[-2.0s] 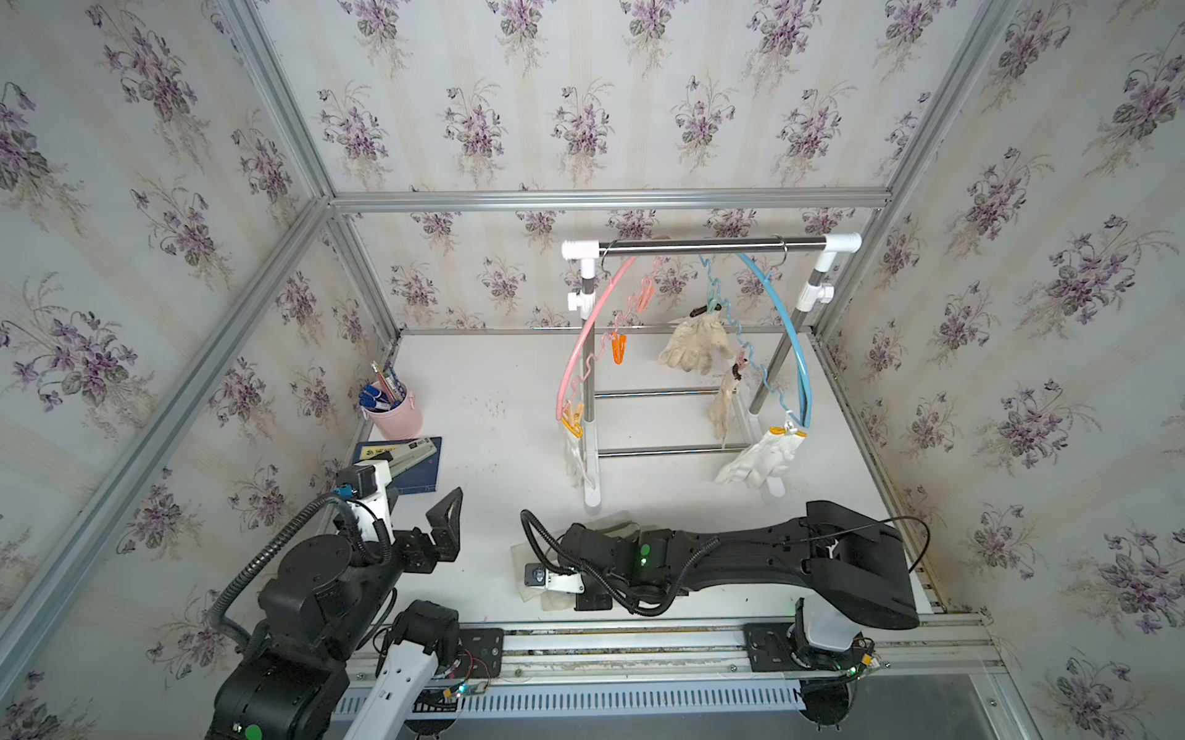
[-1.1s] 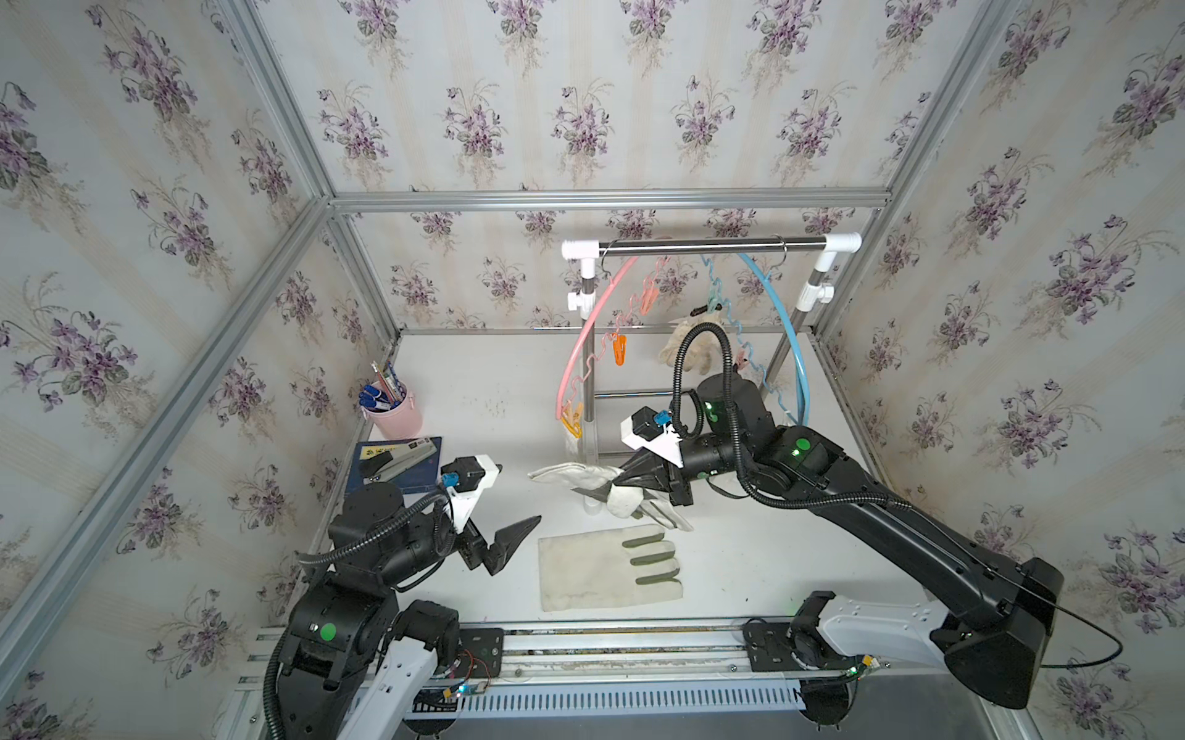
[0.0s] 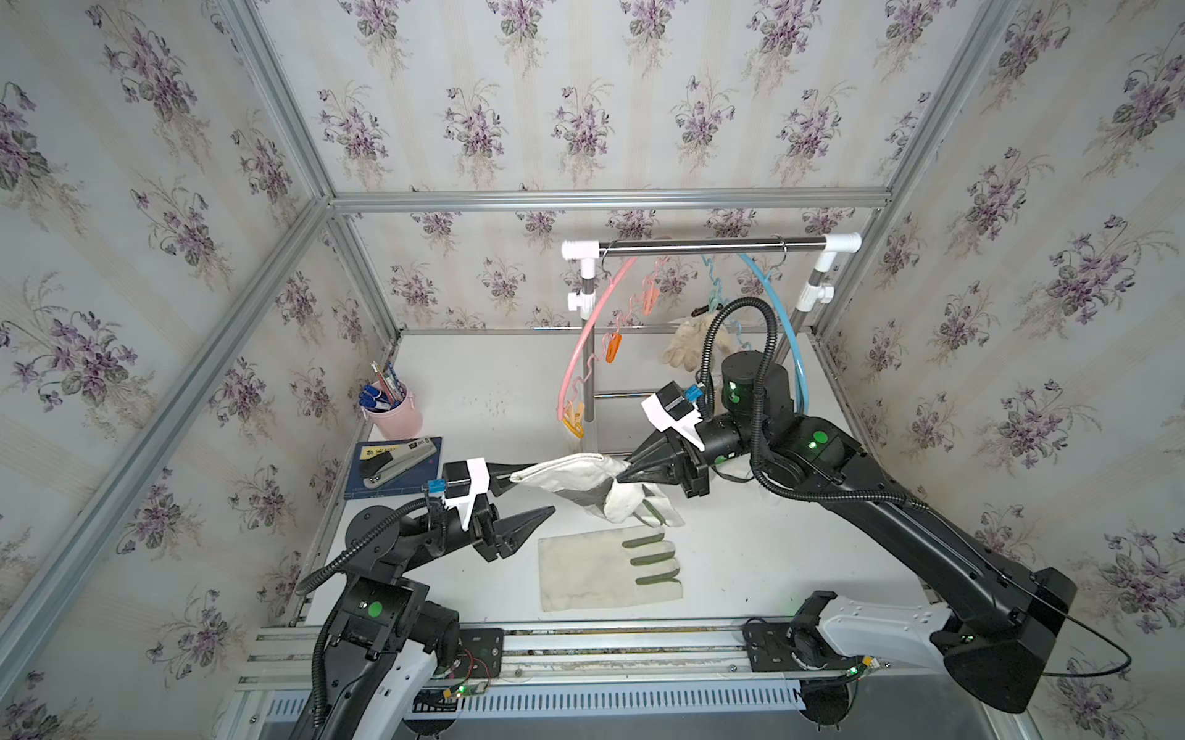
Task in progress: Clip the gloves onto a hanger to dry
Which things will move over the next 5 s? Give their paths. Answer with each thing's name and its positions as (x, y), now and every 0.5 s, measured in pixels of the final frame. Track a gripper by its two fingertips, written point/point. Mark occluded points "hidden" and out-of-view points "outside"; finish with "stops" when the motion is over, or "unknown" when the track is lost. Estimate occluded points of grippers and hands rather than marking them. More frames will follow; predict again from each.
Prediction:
white and grey work glove: (602, 490) (594, 485) (588, 482) (554, 475) (496, 442) (495, 400) (497, 357) (517, 337) (543, 326) (558, 326) (566, 322)
robot's left gripper: (540, 467)/(554, 505) (560, 470)/(566, 491) (569, 478)/(570, 481) (539, 477)/(540, 479) (494, 442)/(495, 444) (492, 386)/(494, 387) (493, 334)/(494, 335) (512, 321)/(513, 322) (538, 310)/(539, 312) (553, 303)/(554, 305) (571, 302)/(571, 303)
robot's right gripper: (617, 475)/(616, 472) (608, 469)/(607, 466) (606, 464)/(605, 461) (640, 415)/(655, 395) (656, 372)/(673, 362) (647, 347)/(666, 338) (646, 328)/(662, 318) (634, 315)/(649, 303) (637, 328)/(654, 316) (636, 321)/(654, 310) (646, 306)/(662, 295)

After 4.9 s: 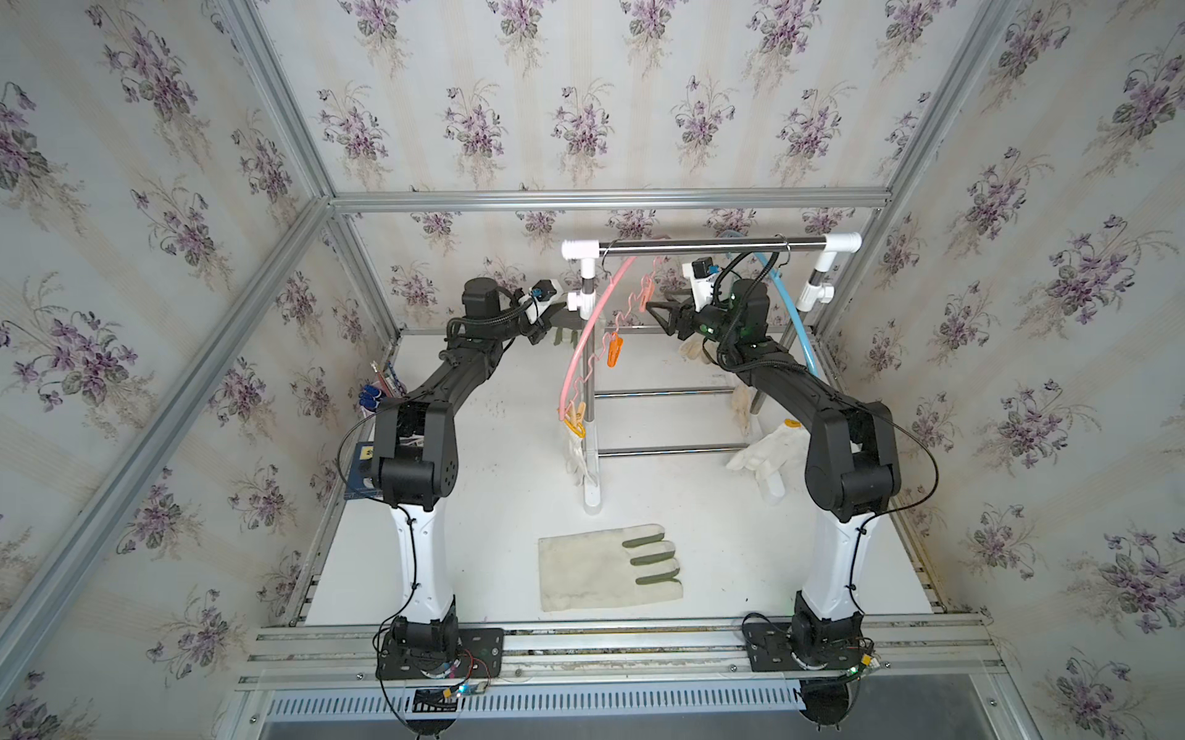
white and grey work glove: (565, 322) (574, 325) (597, 332) (613, 339) (618, 340) (623, 340) (628, 340) (631, 340) stops
robot's left gripper: (565, 302)/(566, 303) (576, 308)/(577, 310) (592, 316)/(592, 317) (604, 320)/(605, 322) (606, 319)/(607, 320) (613, 320)/(614, 321) (616, 320)/(616, 321) (618, 321)/(618, 322) (622, 318)/(622, 320) stops
robot's right gripper: (648, 305)/(665, 294) (645, 307)/(657, 293) (643, 300)/(654, 287) (644, 295)/(654, 285) (635, 294)/(646, 283) (637, 291)/(646, 282) (638, 288)/(644, 282) stops

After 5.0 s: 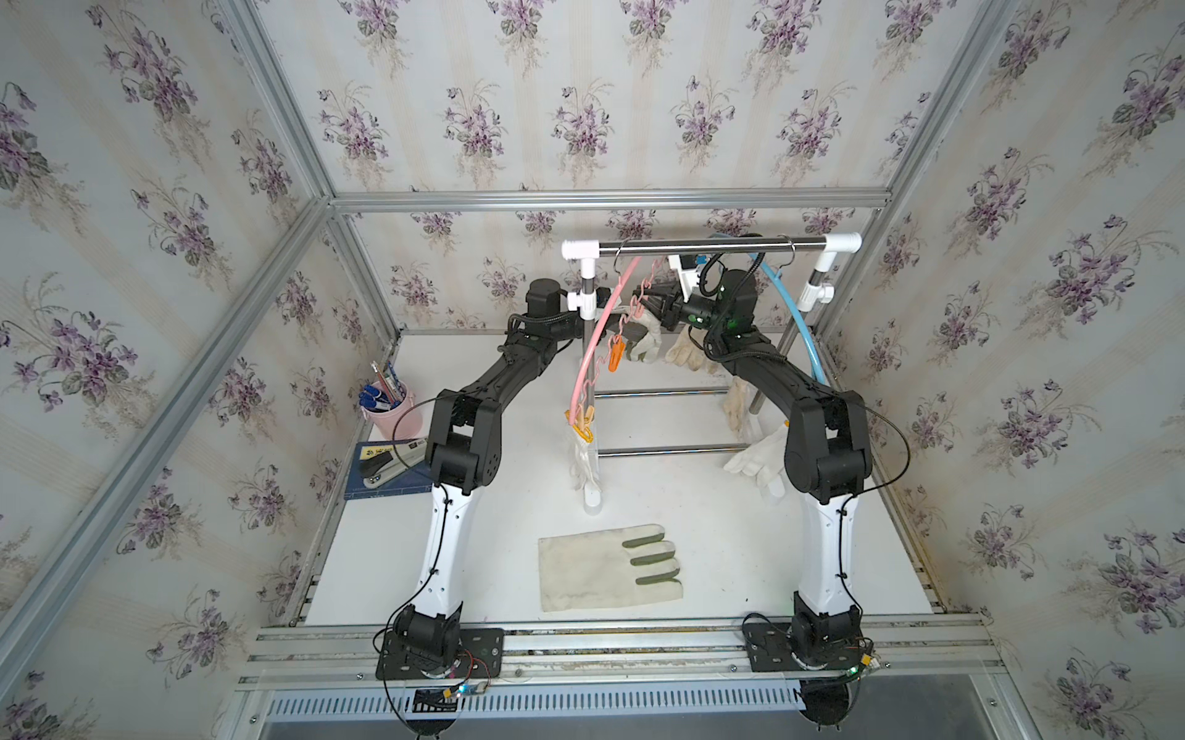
robot's left gripper: (627, 313)/(628, 314) (630, 316)/(630, 317) (621, 309)/(626, 323) (569, 293)/(598, 323) (513, 282)/(553, 288) (490, 308)/(522, 298) (478, 342)/(510, 334) (456, 394)/(493, 384) (394, 435)/(443, 410) (376, 462)/(427, 428) (374, 466)/(426, 432)
robot's right gripper: (635, 292)/(638, 289) (633, 297)/(641, 287) (632, 301)/(647, 285) (637, 312)/(653, 297) (639, 329)/(654, 312) (635, 370)/(650, 355) (640, 460)/(657, 439) (609, 563)/(615, 531) (558, 595)/(560, 557) (551, 613)/(550, 572) (547, 607)/(546, 575)

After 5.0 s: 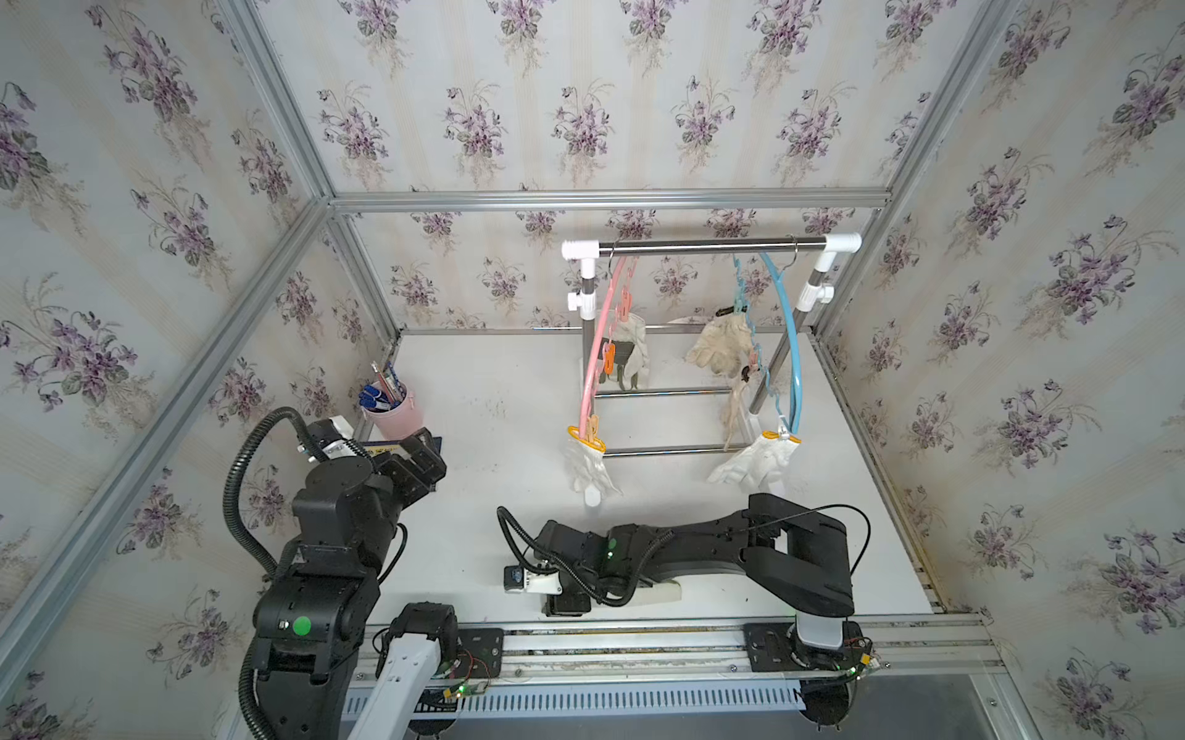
white and grey work glove: (609, 573) (611, 572) (611, 559) (585, 496) (604, 483) (598, 479) (591, 475) (584, 470) (570, 464) (550, 457) (510, 391)
robot's left gripper: (374, 465)/(426, 431) (373, 466)/(425, 431) (385, 458)/(436, 429) (472, 405)/(516, 417) (529, 422)/(546, 462) (543, 436)/(553, 469) (551, 439)/(559, 466) (555, 460)/(555, 462) (542, 455)/(543, 458) (518, 432)/(520, 434) (471, 353)/(473, 355)
robot's right gripper: (547, 608)/(546, 574) (554, 582)/(554, 576) (559, 553)/(559, 552) (592, 472)/(592, 470) (614, 462)/(614, 460) (610, 451)/(610, 450) (605, 444)/(605, 442) (601, 438)/(601, 436) (618, 417)/(632, 385) (644, 381)/(662, 361) (630, 375)/(647, 359)

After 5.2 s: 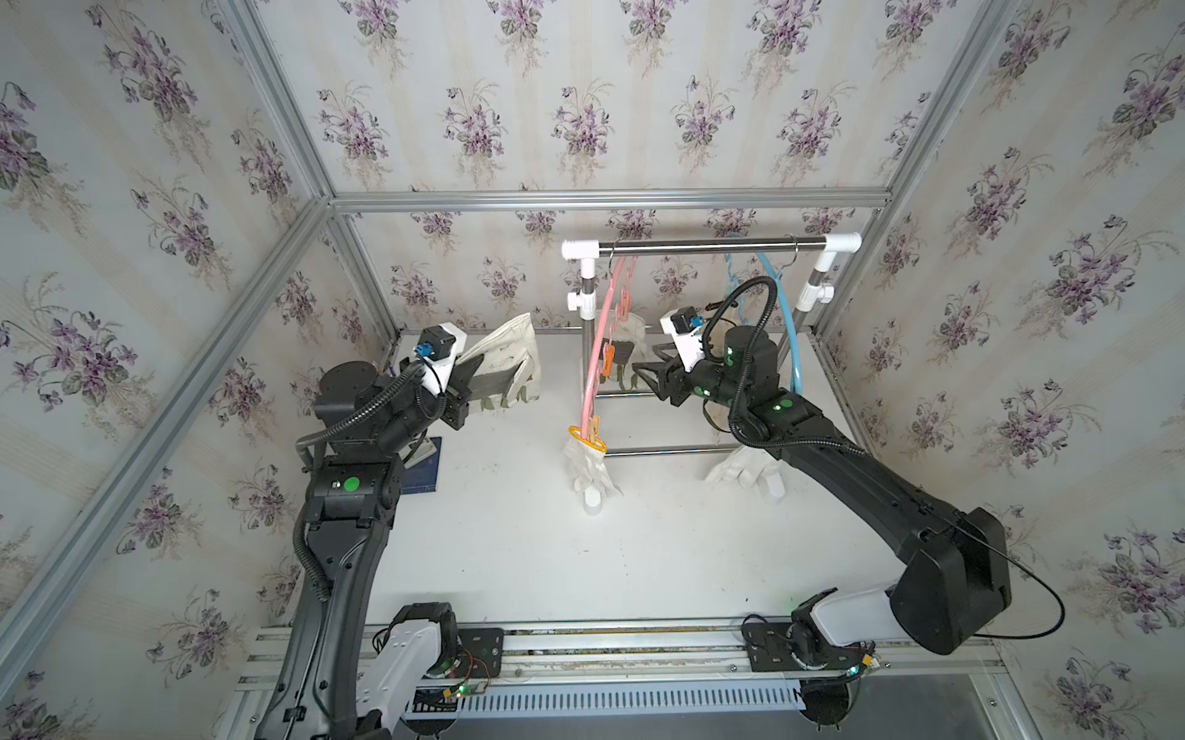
white and grey work glove: (494, 364) (519, 380) (541, 394) (549, 400) (555, 404) (562, 408) stops
robot's left gripper: (480, 355)/(481, 357) (500, 359)/(501, 360) (523, 381)/(525, 383) (534, 388)/(535, 389) (541, 391)/(542, 393) (555, 396)/(556, 398) stops
robot's right gripper: (633, 366)/(652, 350) (614, 362)/(630, 342) (607, 375)/(620, 354) (604, 363)/(615, 343) (603, 358)/(611, 342) (604, 356)/(609, 345) (604, 355)/(608, 346) (608, 368)/(612, 349) (608, 370)/(611, 349) (604, 360)/(607, 338) (604, 360)/(605, 341)

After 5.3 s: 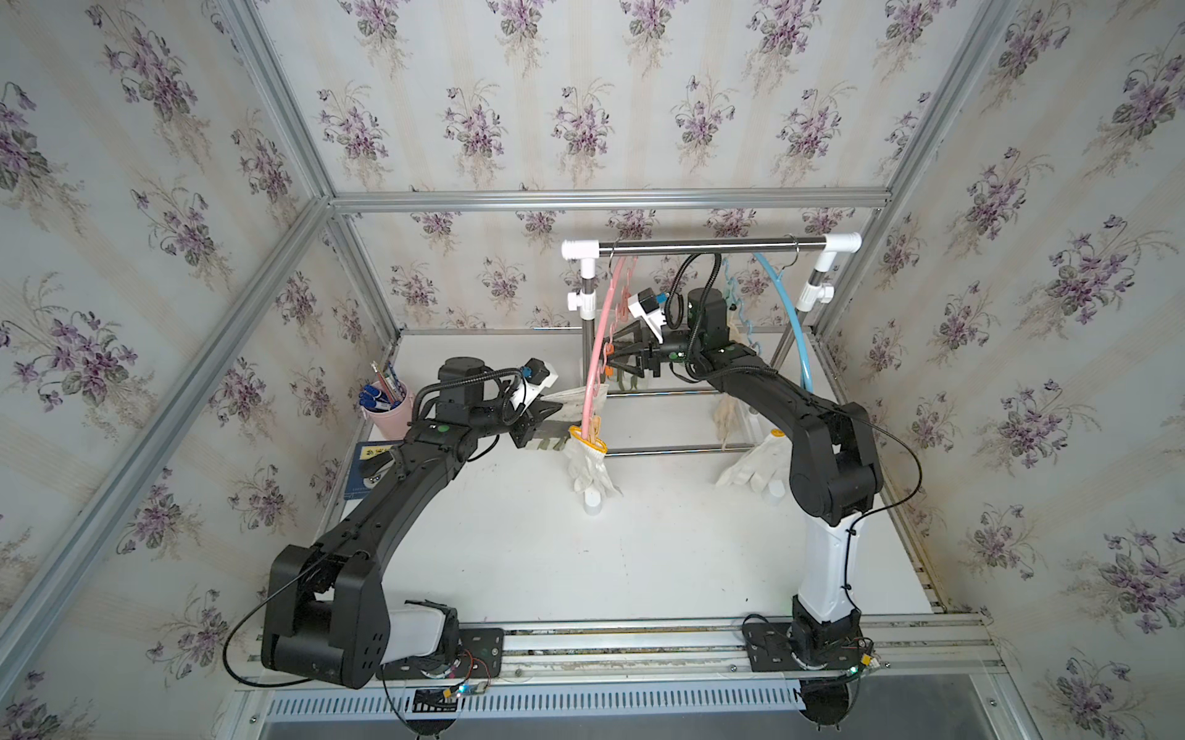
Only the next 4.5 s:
white and grey work glove: (565, 413) (565, 413) (568, 413) (575, 409) (585, 404) (589, 398) (591, 398) (584, 399) stops
robot's left gripper: (560, 405)/(561, 407) (561, 404)/(561, 406) (562, 404)/(563, 405) (573, 405)/(574, 407) (584, 397)/(585, 398) (585, 387)/(586, 388) (588, 384)/(589, 385) (574, 381)/(588, 398) (537, 372)/(574, 405) (440, 388)/(497, 400)
robot's right gripper: (604, 359)/(604, 343) (604, 353)/(604, 348) (604, 352)/(604, 348) (605, 350)/(605, 346) (607, 353)/(607, 350) (607, 356)/(607, 352) (608, 361)/(608, 347) (609, 357)/(614, 340) (632, 377)/(646, 360) (695, 360)/(719, 339)

